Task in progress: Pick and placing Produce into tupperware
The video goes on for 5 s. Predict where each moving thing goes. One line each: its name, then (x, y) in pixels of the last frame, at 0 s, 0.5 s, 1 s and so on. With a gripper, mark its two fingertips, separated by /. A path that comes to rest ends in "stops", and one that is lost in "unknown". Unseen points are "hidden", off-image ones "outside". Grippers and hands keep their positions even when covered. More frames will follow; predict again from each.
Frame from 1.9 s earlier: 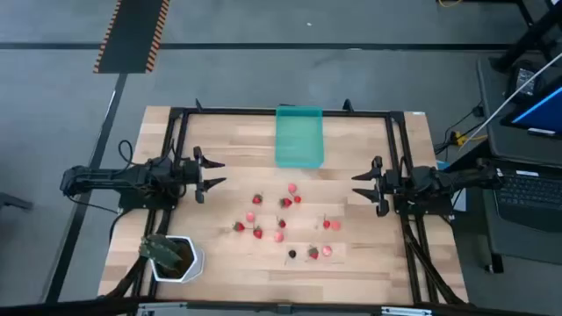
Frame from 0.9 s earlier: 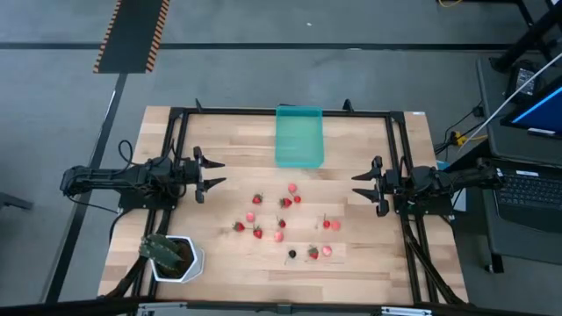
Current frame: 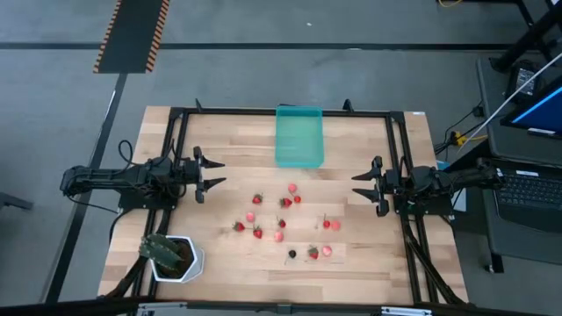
robot's left gripper: (226, 167)/(227, 179) (226, 167)/(227, 179) (226, 167)/(227, 179) (226, 166)/(227, 179) (226, 166)/(227, 178) (226, 166)/(227, 178) (226, 172)/(225, 184) (234, 171)/(233, 179) (247, 177)/(247, 178) stops
robot's right gripper: (353, 190)/(352, 179) (353, 190)/(352, 179) (353, 189)/(352, 179) (353, 189)/(352, 179) (353, 189)/(352, 180) (353, 191)/(352, 182) (355, 192)/(353, 183) (357, 187)/(356, 182) (348, 187)/(347, 184) (341, 190)/(341, 189) (341, 188)/(341, 187)

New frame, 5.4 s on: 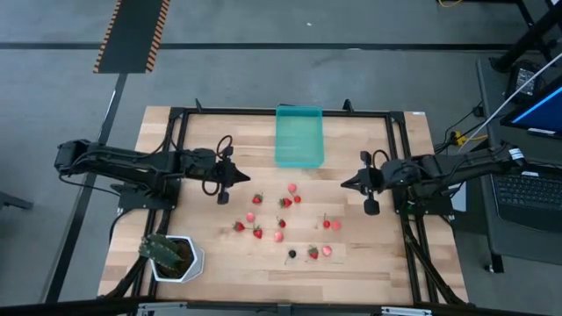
robot's right gripper: (342, 187)/(342, 186) (341, 196)/(341, 195) (338, 210)/(338, 209) (338, 215)/(338, 213) (338, 230)/(339, 220) (338, 234)/(339, 223) stops

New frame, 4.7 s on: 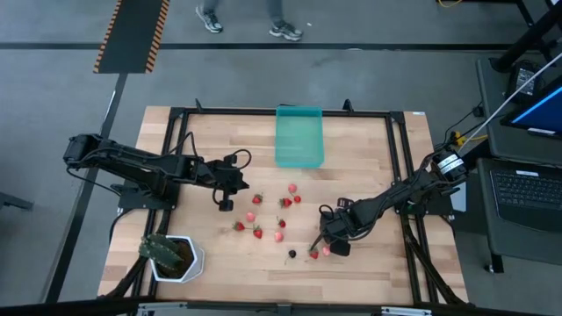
small pink peach: hidden hidden hidden hidden hidden (335, 201) (336, 200) (338, 199) (338, 191) (341, 177) (337, 174)
robot's right gripper: (334, 235)/(336, 224) (336, 231)/(337, 226) (337, 230)/(338, 226) (333, 225)/(334, 221) (333, 215)/(334, 211) (332, 203)/(333, 199) (329, 204)/(330, 199) (333, 202)/(333, 198) (334, 200)/(334, 195) (336, 180)/(338, 176) (332, 176)/(334, 172)

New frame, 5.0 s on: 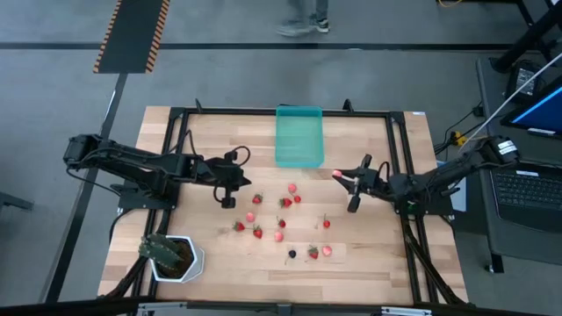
small pink peach: (337, 174) (328, 162) (315, 153) (304, 146) (300, 142) hidden hidden hidden hidden (300, 152) (300, 152)
robot's right gripper: (332, 176)/(334, 172) (324, 163)/(326, 159) (313, 155)/(314, 152) (302, 148)/(303, 145) (299, 146)/(300, 143) (301, 151)/(302, 148) (301, 153)/(302, 149) (300, 153)/(302, 147) (299, 150)/(301, 144) (308, 156)/(309, 150) (319, 173)/(319, 166)

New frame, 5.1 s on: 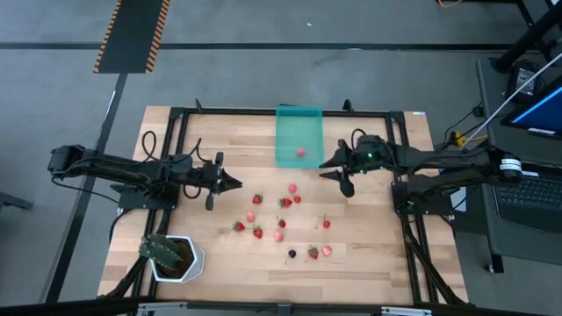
robot's left gripper: (243, 185)/(243, 186) (243, 178)/(243, 182) (244, 173)/(244, 182) (249, 186)/(249, 194) (253, 193)/(253, 200) (255, 192)/(255, 200) (255, 192)/(256, 202) (255, 195)/(256, 205) stops
robot's right gripper: (319, 176)/(319, 169) (321, 186)/(320, 178) (321, 185)/(320, 178) (322, 187)/(321, 179) stops

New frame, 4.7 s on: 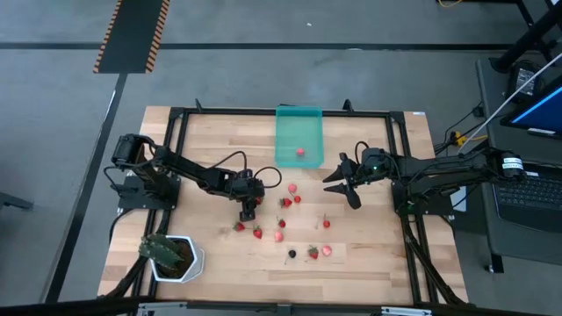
red strawberry: (258, 199) (255, 197) (243, 183) (237, 187) (233, 189) (232, 174) (237, 162) (253, 154) (269, 149) (277, 149) (286, 148)
robot's left gripper: (259, 196)/(259, 203) (257, 192)/(257, 199) (246, 180)/(246, 188) (242, 187)/(241, 194) (238, 187)/(237, 195) (237, 167)/(238, 174) (239, 160)/(242, 168) (254, 153)/(258, 159) (278, 143)/(281, 150) (286, 145)/(289, 151) (290, 144)/(291, 150)

